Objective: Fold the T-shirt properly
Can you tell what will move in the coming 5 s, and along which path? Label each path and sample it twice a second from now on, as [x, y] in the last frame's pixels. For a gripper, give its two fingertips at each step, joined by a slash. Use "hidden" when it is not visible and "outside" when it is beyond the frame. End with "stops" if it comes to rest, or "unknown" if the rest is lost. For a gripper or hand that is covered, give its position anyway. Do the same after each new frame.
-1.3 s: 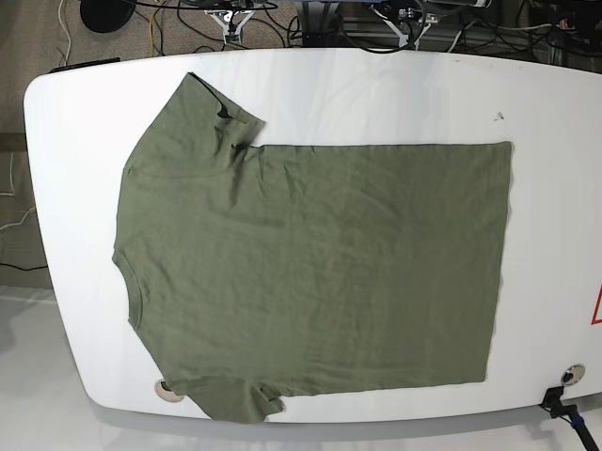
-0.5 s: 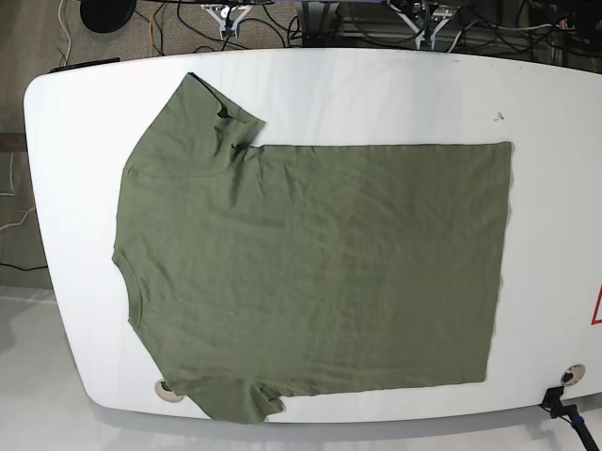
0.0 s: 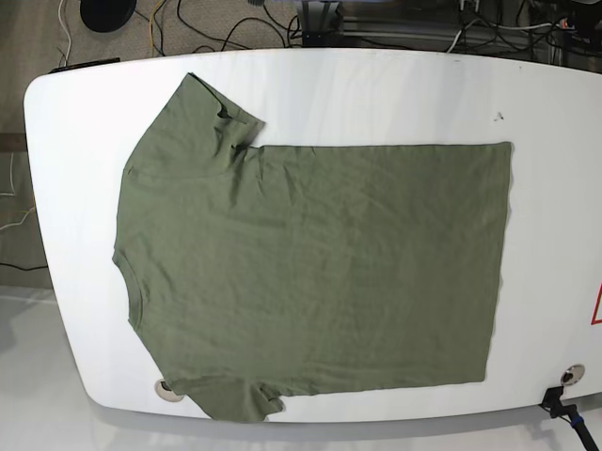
robot's left gripper: outside outside [504, 12]/[504, 12] [516, 83]/[516, 83] [529, 148]/[520, 145] [522, 209]/[510, 205] [505, 218]/[493, 214] [506, 217]/[494, 213] [506, 210]/[494, 206] stops
robot's right gripper: outside outside outside [143, 65]/[143, 65] [120, 131]/[118, 132] [102, 157]/[87, 156] [103, 164]/[89, 161] [106, 158]/[93, 155] [110, 161]/[97, 157] [110, 159]/[96, 155] [120, 165]/[106, 160]

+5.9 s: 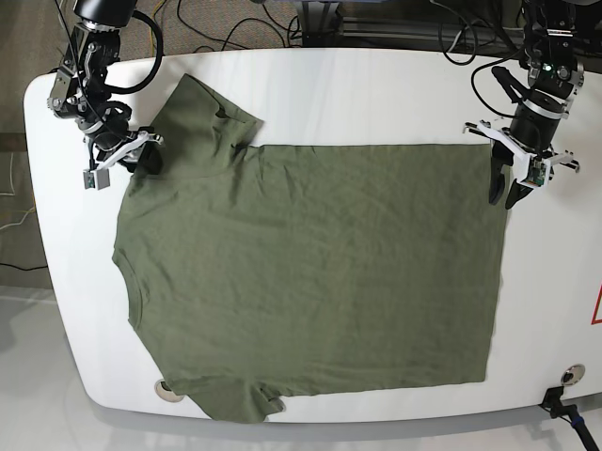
olive green T-shirt: [301, 258] [301, 258] [302, 258] [302, 258] [302, 258] [302, 257] [297, 242] [286, 222] [279, 213] [273, 206] [273, 206]
robot's left gripper: [509, 208]/[497, 204] [510, 198]/[498, 195] [526, 171]/[512, 172] [545, 163]/[534, 167] [538, 167]/[528, 171] [522, 166]/[515, 169] [514, 163]/[514, 163] [525, 130]/[525, 130] [533, 101]/[533, 101] [532, 103]/[532, 103] [537, 96]/[518, 93]
robot's right gripper: [158, 171]/[146, 169] [154, 166]/[153, 166] [155, 167]/[154, 166] [155, 167]/[154, 167] [154, 168]/[154, 168] [154, 169]/[154, 169] [152, 164]/[151, 163] [128, 138]/[128, 138] [115, 119]/[114, 118] [119, 116]/[119, 116] [119, 116]/[119, 116]

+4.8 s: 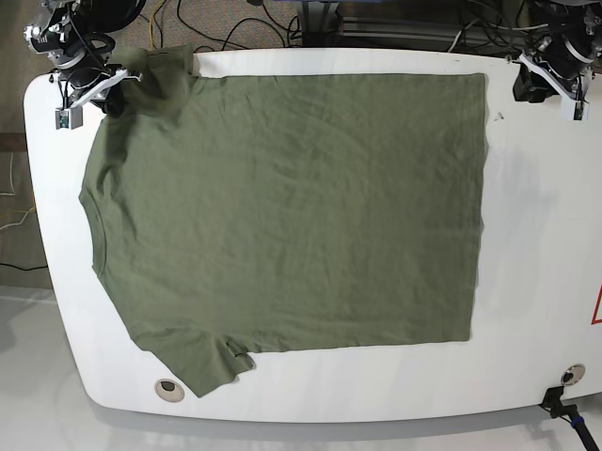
olive green T-shirt: [273, 206] [273, 206] [273, 206] [273, 206] [273, 206] [273, 206] [273, 206] [279, 200] [287, 194] [286, 204] [286, 234]
robot's left gripper: [531, 105]/[521, 104] [522, 88]/[503, 85] [517, 75]/[500, 76] [501, 83]/[484, 84] [484, 99]/[467, 100] [475, 108]/[458, 108] [471, 102]/[469, 102] [474, 99]/[474, 99] [487, 93]/[487, 93] [499, 140]/[499, 140] [505, 192]/[505, 192]
robot's right gripper: [119, 116]/[119, 116] [120, 116]/[119, 116] [120, 116]/[119, 116] [121, 117]/[120, 117] [121, 116]/[120, 116] [121, 116]/[121, 116] [121, 116]/[120, 116] [126, 113]/[125, 113] [129, 100]/[128, 100] [113, 139]/[112, 138] [109, 186]/[109, 186]

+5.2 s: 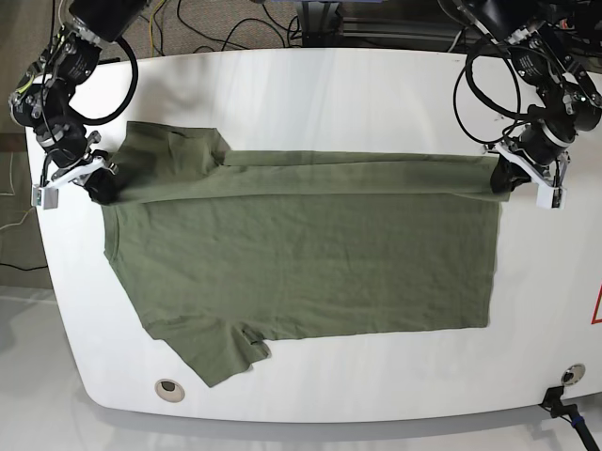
robot's left gripper: [501, 195]/[501, 195] [501, 221]/[501, 221] [492, 240]/[492, 240] [524, 234]/[502, 232] [544, 229]/[518, 224] [532, 220]/[506, 215] [527, 218]/[500, 212] [533, 206]/[507, 202] [520, 192]/[496, 189] [502, 198]/[479, 193] [493, 203]/[482, 202]
robot's right gripper: [107, 204]/[107, 204] [118, 238]/[118, 238] [119, 242]/[119, 242] [115, 241]/[98, 236] [113, 209]/[91, 211] [106, 197]/[87, 197] [111, 189]/[92, 188] [106, 189]/[104, 189] stops

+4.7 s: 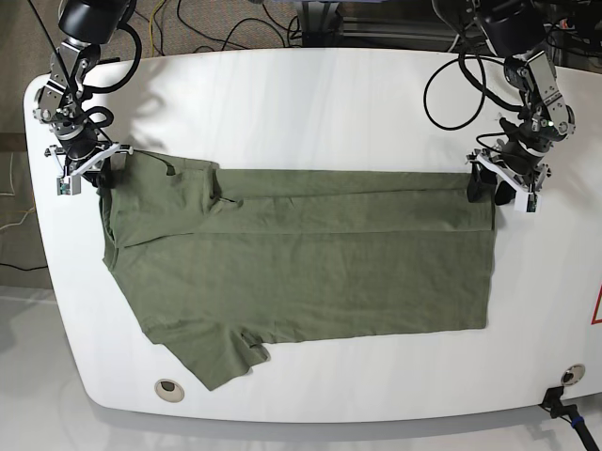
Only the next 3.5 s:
olive green T-shirt: [283, 256] [284, 256] [292, 228] [297, 186] [298, 168] stops
robot's left gripper: [499, 204]/[477, 201] [488, 201]/[486, 201] [496, 172]/[494, 171] [500, 117]/[497, 117] [500, 101]/[498, 100] [500, 105]/[497, 104] [514, 111]/[489, 101] [541, 163]/[513, 152]
robot's right gripper: [106, 189]/[104, 189] [106, 189]/[104, 189] [118, 156]/[115, 156] [125, 103]/[123, 103] [122, 91]/[120, 91] [114, 100]/[112, 100] [120, 99]/[104, 102] [106, 156]/[88, 160]

